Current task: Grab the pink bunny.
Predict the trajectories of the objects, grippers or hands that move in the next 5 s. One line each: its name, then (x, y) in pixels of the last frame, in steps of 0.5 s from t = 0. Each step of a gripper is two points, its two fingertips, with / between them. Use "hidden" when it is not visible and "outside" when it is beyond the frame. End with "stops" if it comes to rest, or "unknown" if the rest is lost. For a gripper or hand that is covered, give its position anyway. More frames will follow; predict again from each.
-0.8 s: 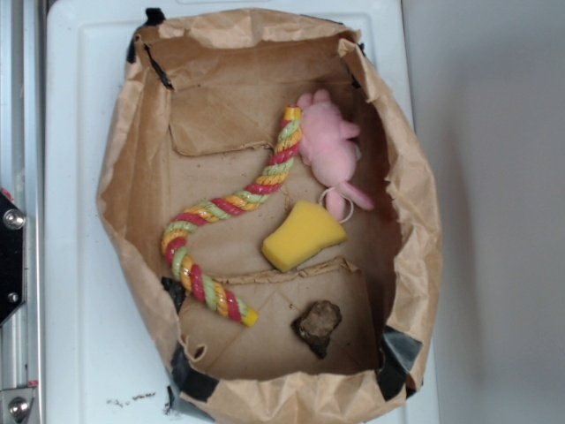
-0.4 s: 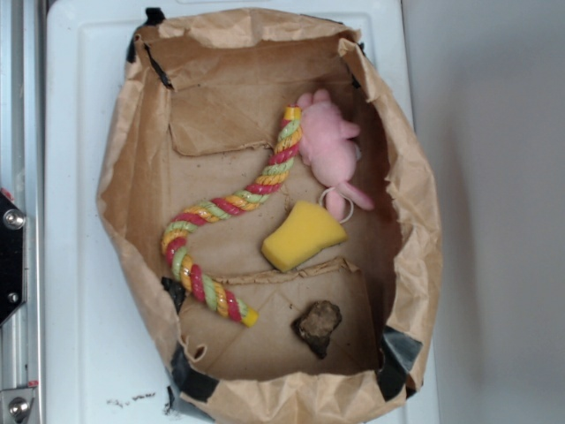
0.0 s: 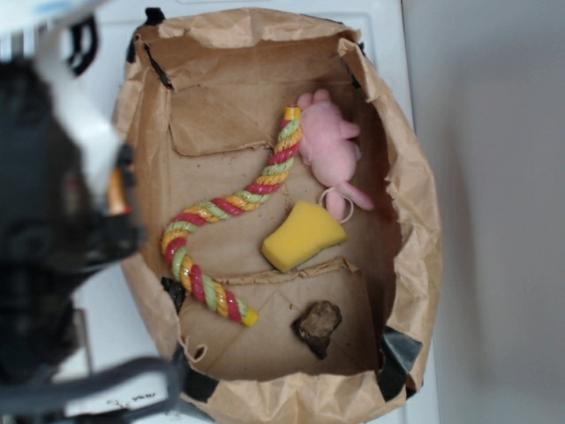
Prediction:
black robot gripper: (57, 287)/(119, 208) (168, 276)/(230, 194) (225, 283)/(287, 203) (218, 286)/(280, 207) (254, 210)/(335, 148) (248, 204)/(322, 157) (269, 198)/(338, 155) (296, 191)/(361, 151) (303, 187)/(367, 148) (305, 183)/(368, 145) (298, 175)/(360, 145)

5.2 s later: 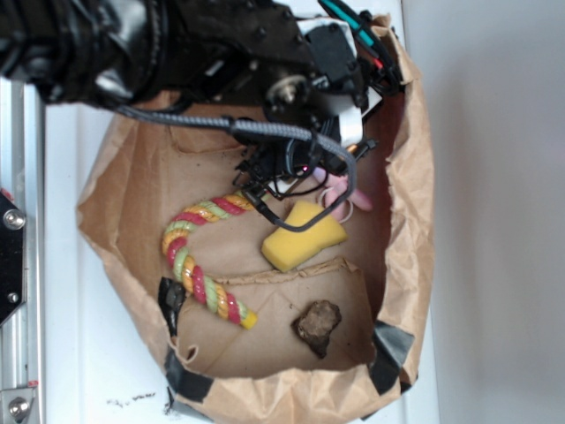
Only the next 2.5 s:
pink plush bunny: (331, 150) (332, 151) (335, 152) (336, 152) (336, 150) (322, 138)
black robot gripper: (294, 172)/(357, 145) (303, 174)/(360, 147) (311, 170)/(359, 147) (316, 166)/(357, 145) (318, 163)/(357, 144) (307, 148)/(348, 125)

